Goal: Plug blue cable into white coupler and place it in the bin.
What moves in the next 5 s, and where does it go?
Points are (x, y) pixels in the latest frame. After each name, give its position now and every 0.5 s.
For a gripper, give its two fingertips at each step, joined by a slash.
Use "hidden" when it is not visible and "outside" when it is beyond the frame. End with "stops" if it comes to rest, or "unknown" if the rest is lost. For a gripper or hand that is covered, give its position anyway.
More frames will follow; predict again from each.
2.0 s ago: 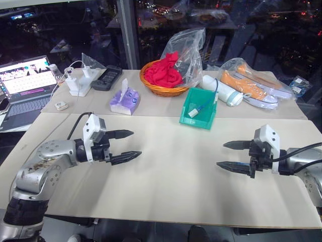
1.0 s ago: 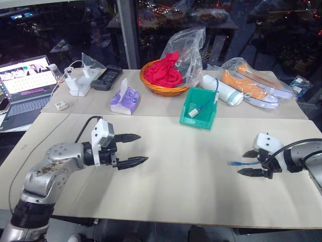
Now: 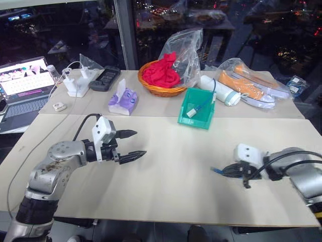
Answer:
blue network cable: (240, 174) (194, 174) (197, 175) (197, 175) (197, 170) (205, 146) (207, 134) (209, 134) stops
left gripper: (137, 132)/(147, 151) (141, 136)/(149, 155) (160, 153)/(163, 175) (171, 159)/(169, 179) (170, 167)/(170, 170) (177, 150)/(177, 154) (182, 144)/(183, 149) (183, 145)/(184, 149) stops
right gripper: (222, 171)/(221, 174) (174, 173)/(172, 176) (187, 155)/(181, 174) (198, 150)/(188, 167) (202, 151)/(190, 167) (206, 158)/(195, 172) (184, 154)/(181, 158) (185, 145)/(184, 150) (188, 142)/(189, 148) (189, 145)/(189, 149) (189, 146)/(190, 149)

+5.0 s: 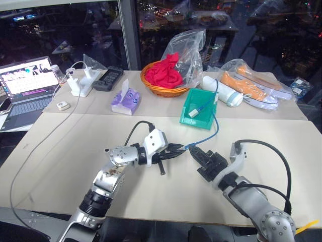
blue network cable: (211, 135) (211, 137) (211, 137) (212, 135) (212, 134) (211, 131) (226, 122) (227, 120) (221, 119) stops
left gripper: (184, 146)/(186, 150) (184, 146)/(185, 151) (185, 146)/(186, 151) (185, 146)/(186, 151) (185, 146)/(187, 150) (184, 143)/(189, 155) (140, 136)/(149, 143) (103, 154)/(117, 154) (97, 159)/(117, 158) (102, 151)/(118, 150) (109, 149)/(119, 149)
right gripper: (189, 146)/(190, 149) (183, 144)/(184, 149) (185, 142)/(186, 148) (188, 144)/(189, 148) (188, 143)/(189, 147) (187, 141)/(188, 145) (198, 132)/(199, 136) (199, 128)/(199, 132) (195, 126)/(195, 130) stops

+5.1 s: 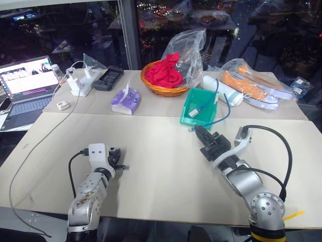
blue network cable: (222, 118) (224, 121) (222, 126) (215, 133) (214, 136) (209, 136) (205, 136) (200, 135) (193, 136) (184, 138) (185, 139)
white coupler: (113, 151) (154, 156) (182, 163) (183, 166) (184, 167) (185, 168) (185, 169) (184, 169) hidden hidden hidden
left gripper: (110, 149)/(119, 148) (153, 154)/(160, 157) (182, 161)/(188, 167) (183, 164)/(189, 171) (184, 165)/(190, 173) (185, 165)/(191, 173) (185, 166)/(191, 174) (185, 166)/(190, 174) (186, 167)/(191, 175) stops
right gripper: (195, 126)/(195, 130) (198, 136)/(197, 140) (199, 148)/(197, 151) (194, 156)/(192, 158) (192, 158)/(189, 160) (189, 159)/(186, 161) (189, 161)/(186, 163) (189, 161)/(185, 163) (188, 163)/(185, 165) (185, 165)/(182, 167) (187, 167)/(183, 169)

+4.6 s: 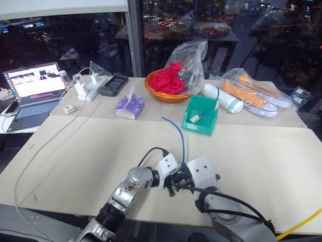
blue network cable: (181, 138) (186, 139) (190, 140) (195, 138) (196, 135) (195, 133) (201, 124) (208, 115) (212, 110) (218, 108) (228, 110)
white coupler: hidden hidden hidden hidden (190, 170) hidden (192, 163) stops
left gripper: (183, 168)/(189, 176) (185, 170)/(191, 178) (187, 171)/(192, 179) (190, 169)/(195, 177) (191, 166)/(197, 176) (185, 158)/(192, 172) (165, 149)/(174, 164) (161, 153)/(171, 167) (162, 153)/(172, 167) (167, 154)/(178, 167) (184, 157)/(195, 171)
right gripper: (185, 166)/(181, 168) (188, 167)/(184, 169) (191, 168)/(187, 170) (194, 165)/(190, 167) (196, 163)/(192, 165) (195, 161)/(192, 163) (195, 149)/(192, 152) (195, 139)/(192, 141) (196, 134)/(194, 137) (202, 133)/(199, 136) (212, 136)/(210, 139)

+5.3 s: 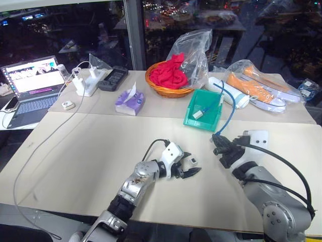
blue network cable: (232, 107) (229, 106) (191, 136) (207, 125) (201, 132) (199, 135) (203, 127) (200, 131) (204, 131) (201, 132) (198, 133)
white coupler: (193, 161) (189, 158) (184, 160) (188, 164) (190, 165) hidden (191, 165) hidden (192, 166) stops
left gripper: (191, 154)/(202, 168) (191, 156)/(196, 162) (185, 158)/(190, 164) (188, 161)/(194, 168) (191, 162)/(196, 170) stops
right gripper: (215, 134)/(212, 137) (212, 133)/(210, 136) (193, 162)/(189, 164) (197, 151)/(194, 153) (194, 158)/(190, 160) (193, 161)/(189, 163) (196, 155)/(192, 157) (195, 157)/(191, 159) (197, 157)/(194, 159) (196, 159)/(193, 161) (194, 159)/(191, 161)

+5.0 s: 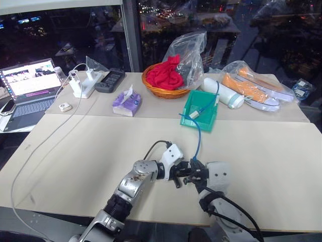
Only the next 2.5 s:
blue network cable: (198, 133) (196, 135) (196, 138) (197, 131) (201, 102) (204, 80)
white coupler: (190, 166) (190, 168) (189, 171) hidden hidden (193, 111)
left gripper: (190, 162)/(196, 171) (190, 165)/(195, 173) (189, 166)/(195, 176) (184, 159)/(192, 172) (173, 152)/(183, 165) (164, 144)/(175, 156)
right gripper: (194, 159)/(191, 161) (194, 162)/(190, 164) (194, 165)/(190, 167) (195, 159)/(191, 161) (196, 127)/(193, 130) (197, 101)/(194, 104)

